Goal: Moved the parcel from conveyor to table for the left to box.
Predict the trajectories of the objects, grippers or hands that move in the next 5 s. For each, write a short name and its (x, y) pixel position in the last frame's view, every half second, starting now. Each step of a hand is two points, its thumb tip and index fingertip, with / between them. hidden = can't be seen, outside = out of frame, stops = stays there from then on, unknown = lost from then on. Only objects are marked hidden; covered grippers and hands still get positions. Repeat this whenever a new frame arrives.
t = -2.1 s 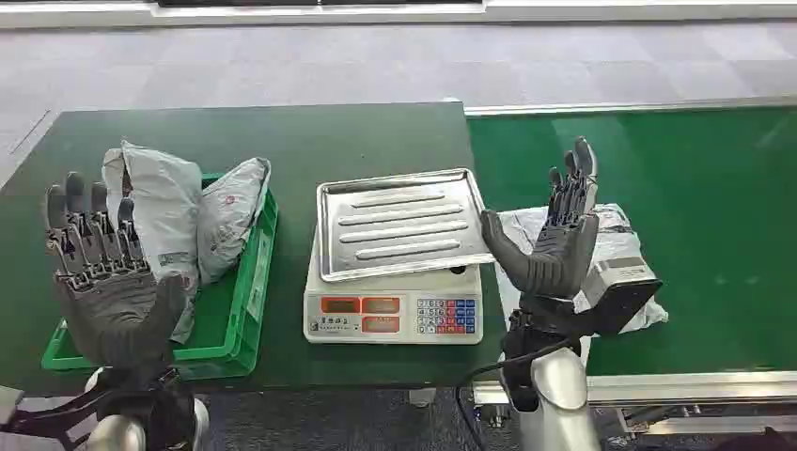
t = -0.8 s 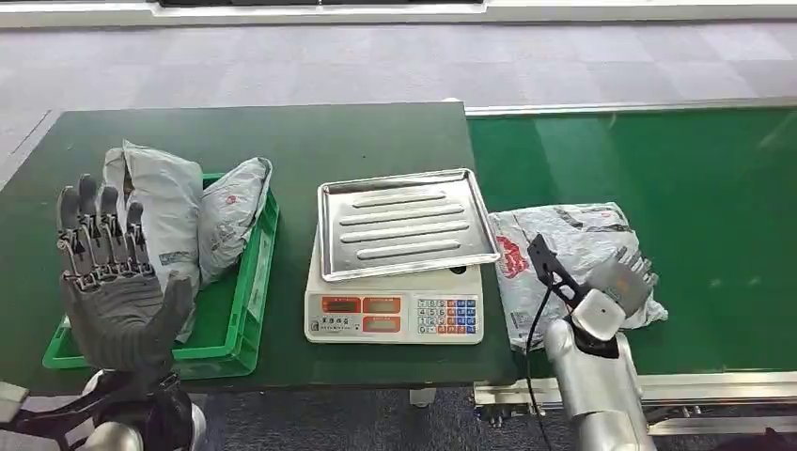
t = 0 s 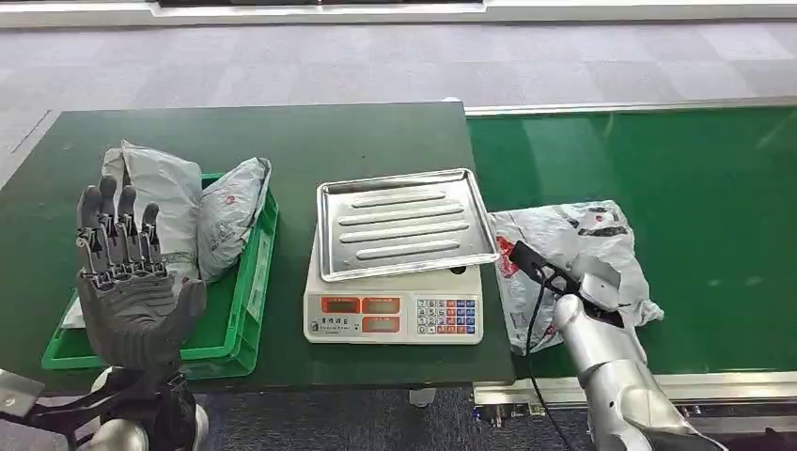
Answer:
grey plastic parcel with red and black print: (572, 272) (569, 271) (567, 270) (566, 269) (563, 267) (559, 264) (558, 261) (577, 239) (597, 193) (530, 162) (371, 161)
left robot hand: (197, 282)/(152, 206) (181, 286)/(133, 204) (161, 290)/(108, 206) (162, 287)/(114, 207) (170, 285)/(124, 208) (181, 285)/(134, 208) (176, 287)/(128, 208) (161, 289)/(110, 207) (154, 287)/(100, 208) (168, 285)/(120, 205) (193, 271)/(152, 196)
right robot hand: (559, 277)/(585, 258) (547, 267)/(568, 245) (562, 244)/(589, 216) (562, 257)/(591, 233) (557, 270)/(582, 250) (547, 276)/(564, 258) (550, 267)/(567, 249) (576, 237)/(599, 218) (600, 190)/(630, 170) (533, 144)/(552, 123) (419, 117)/(433, 89)

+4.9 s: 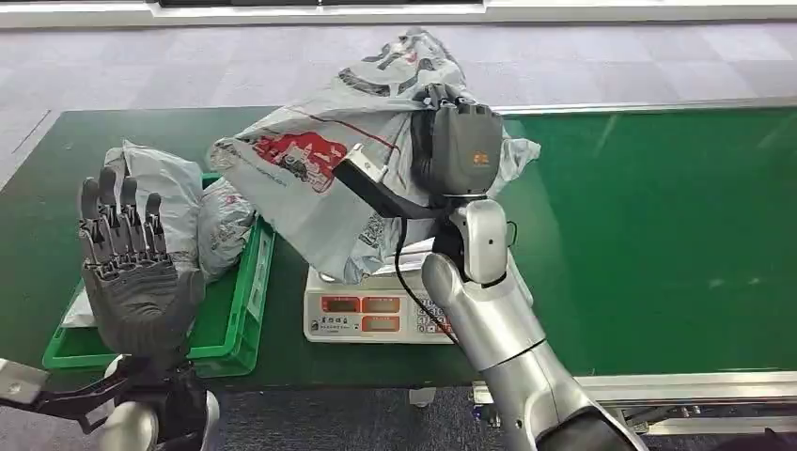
grey plastic parcel with red and black print: (370, 156) (376, 182) (382, 208) (385, 224) (384, 224) (384, 225) (385, 228) (386, 228) (385, 225) (292, 189) (199, 153)
left robot hand: (194, 272)/(154, 196) (190, 271)/(144, 198) (186, 270)/(134, 199) (186, 256)/(117, 191) (321, 203)/(285, 116) (388, 219)/(412, 152) (387, 229)/(404, 188) (385, 229)/(396, 201) (381, 214)/(391, 182) (298, 179)/(291, 138) (214, 144)/(192, 94)
right robot hand: (417, 117)/(426, 91) (428, 117)/(463, 80) (438, 116)/(500, 70) (472, 121)/(548, 70) (547, 165)/(615, 132) (566, 184)/(629, 157) (568, 188)/(632, 159) (575, 192)/(640, 163) (589, 196)/(655, 169) (597, 198)/(665, 172) (604, 201)/(674, 175)

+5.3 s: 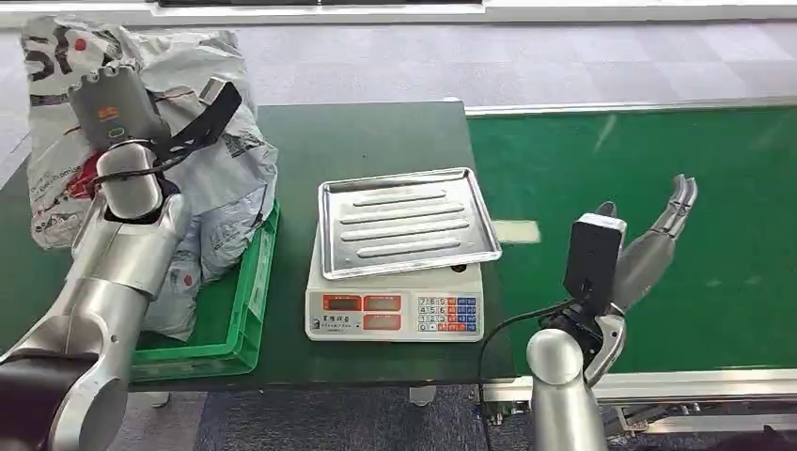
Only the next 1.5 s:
grey plastic parcel with red and black print: (143, 131) (147, 134) (152, 137) (156, 141)
left robot hand: (164, 123)/(132, 67) (135, 98)/(88, 62) (105, 73)/(45, 57) (76, 49)/(1, 52)
right robot hand: (609, 203)/(680, 177) (603, 202)/(681, 175) (597, 201)/(682, 173) (592, 199)/(684, 171)

